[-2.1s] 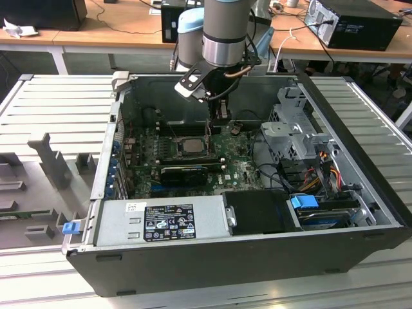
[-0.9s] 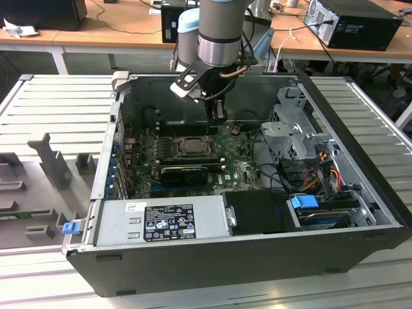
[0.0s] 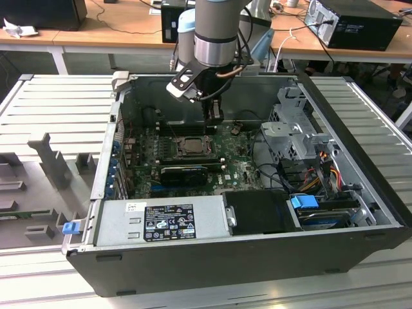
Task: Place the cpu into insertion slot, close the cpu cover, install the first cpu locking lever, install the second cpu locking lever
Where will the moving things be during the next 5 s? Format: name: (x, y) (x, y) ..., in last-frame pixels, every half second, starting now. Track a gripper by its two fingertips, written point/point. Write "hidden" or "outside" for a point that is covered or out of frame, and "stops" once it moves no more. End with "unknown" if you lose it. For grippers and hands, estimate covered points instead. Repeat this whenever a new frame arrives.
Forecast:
gripper: (208, 139)/(208, 139) (206, 139)/(206, 139) (204, 140)/(204, 139) (203, 140)/(203, 139) (202, 140)/(202, 139) (200, 140)/(200, 139) (199, 140)/(199, 140) (198, 140)/(198, 140) (197, 140)/(197, 140) (195, 140)/(195, 140) (192, 140)/(192, 140)

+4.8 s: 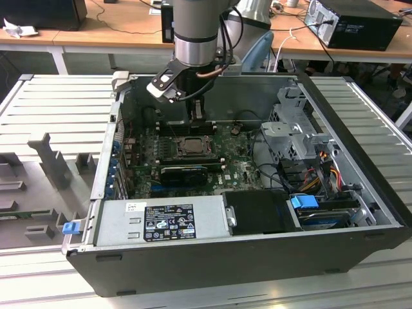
gripper: (193, 140)/(193, 140) (190, 140)/(190, 140) (189, 140)/(189, 140) (189, 139)/(189, 139) (189, 137)/(189, 137) (189, 136)/(189, 136) (189, 135)/(189, 135) (189, 133)/(189, 133) (189, 127)/(189, 127) (190, 121)/(189, 121) (190, 117)/(190, 117)

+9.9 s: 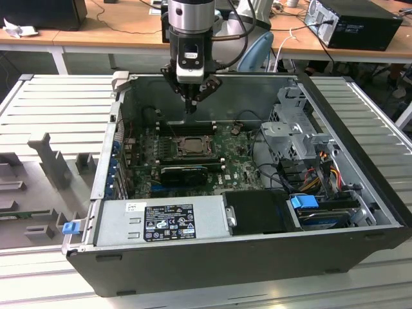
gripper: (189, 119)/(189, 119) (189, 119)/(189, 119) (189, 120)/(189, 120) (189, 120)/(189, 120) (189, 120)/(188, 120) (189, 121)/(188, 121) (188, 121)/(188, 121) (182, 122)/(182, 122) (172, 126)/(172, 126) (161, 130)/(161, 130) (158, 131)/(158, 131)

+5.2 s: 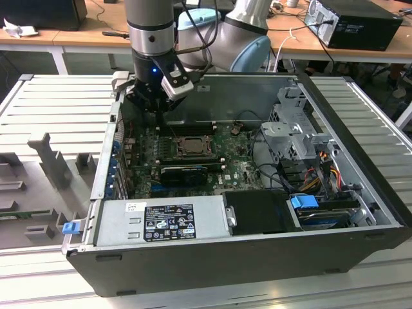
metal CPU locking lever: (172, 130) (176, 130) (180, 131) (185, 131) (189, 131) (190, 131) (190, 131) (190, 132) (191, 133) stops
gripper: (158, 130)/(158, 130) (158, 128)/(158, 128) (162, 127)/(161, 127) (174, 127)/(173, 127) (187, 128)/(187, 128) (190, 127)/(190, 127) (191, 129)/(190, 129) (192, 132)/(192, 132) (194, 134)/(194, 134) (196, 136)/(196, 136) (197, 138)/(197, 138)

